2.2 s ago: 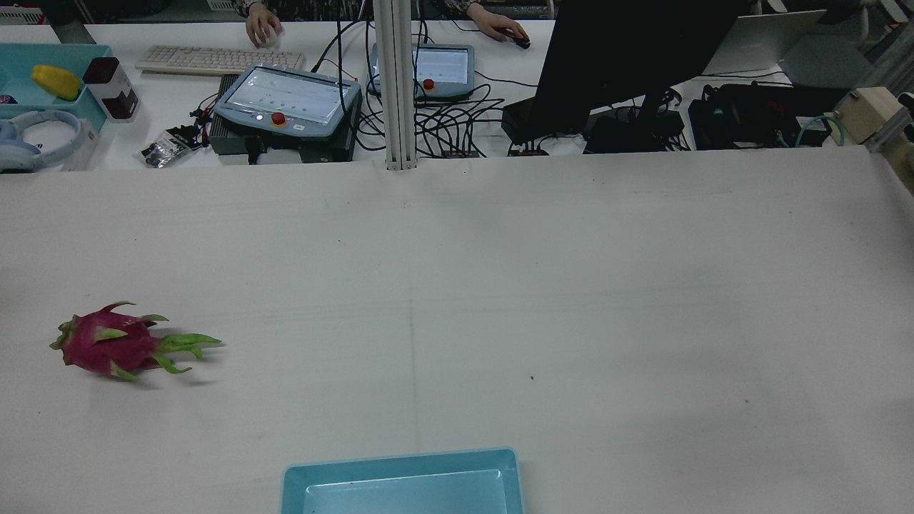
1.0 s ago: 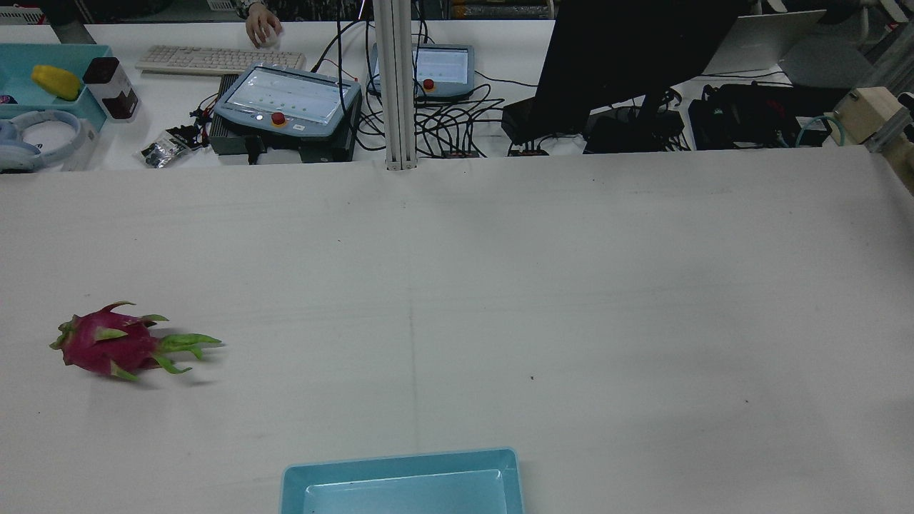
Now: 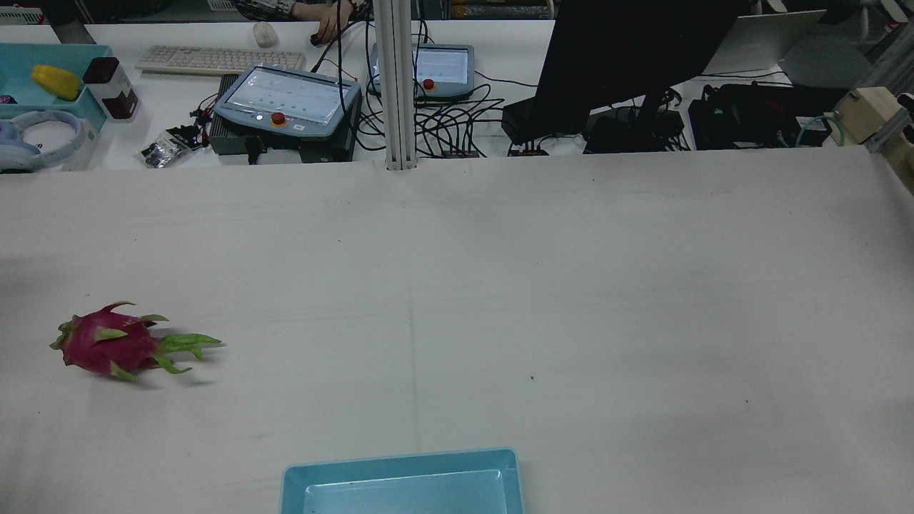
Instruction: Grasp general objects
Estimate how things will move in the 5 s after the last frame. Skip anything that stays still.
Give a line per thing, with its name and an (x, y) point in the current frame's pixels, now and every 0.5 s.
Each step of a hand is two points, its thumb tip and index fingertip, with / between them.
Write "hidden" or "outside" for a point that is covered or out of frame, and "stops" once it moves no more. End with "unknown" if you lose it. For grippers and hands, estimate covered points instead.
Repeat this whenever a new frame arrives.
white five-fingered robot hand: outside (0, 300)/(17, 227) (27, 335)/(57, 258) (53, 369)/(96, 290) (71, 390)/(116, 308) (81, 397)/(119, 314) (91, 396)/(130, 315) (92, 406)/(137, 323) (87, 408)/(138, 326) stops

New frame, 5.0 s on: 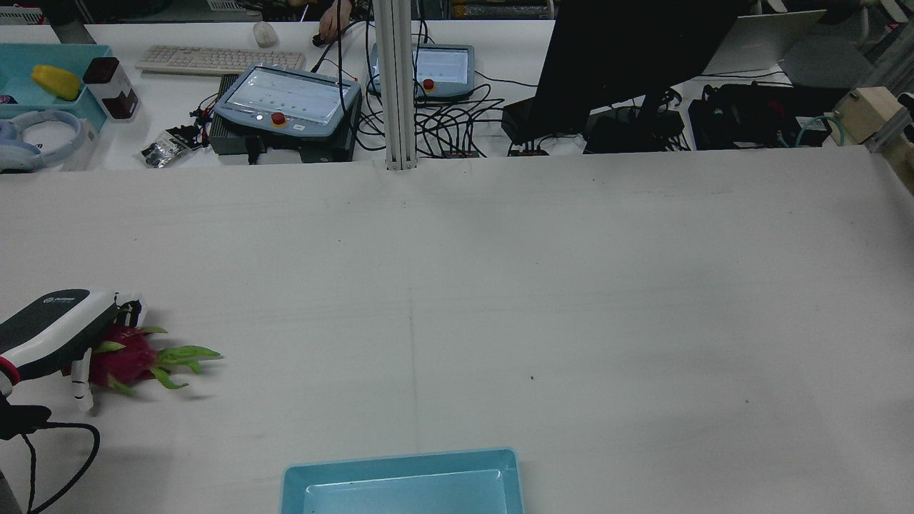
pink dragon fruit: (124, 356) (134, 350) (189, 331) (262, 332) (324, 356) (381, 398) (427, 482) (446, 513) hidden hidden hidden
white five-fingered robot hand: (86, 410)/(134, 330) (87, 400)/(144, 323) (138, 377)/(200, 304) (208, 379)/(278, 303) (265, 406)/(344, 324) (318, 446)/(407, 366) (357, 513)/(459, 454) (386, 513)/(486, 513) (389, 513)/(494, 513) (380, 513)/(491, 513) (372, 505)/(477, 491)

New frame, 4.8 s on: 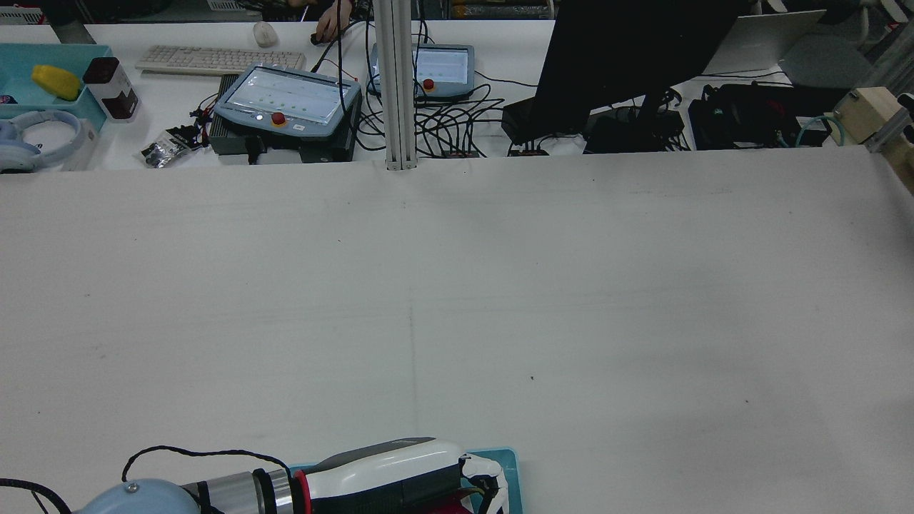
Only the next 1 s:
white five-fingered robot hand: (376, 513)/(487, 513) (366, 487)/(458, 446) (357, 461)/(428, 378)

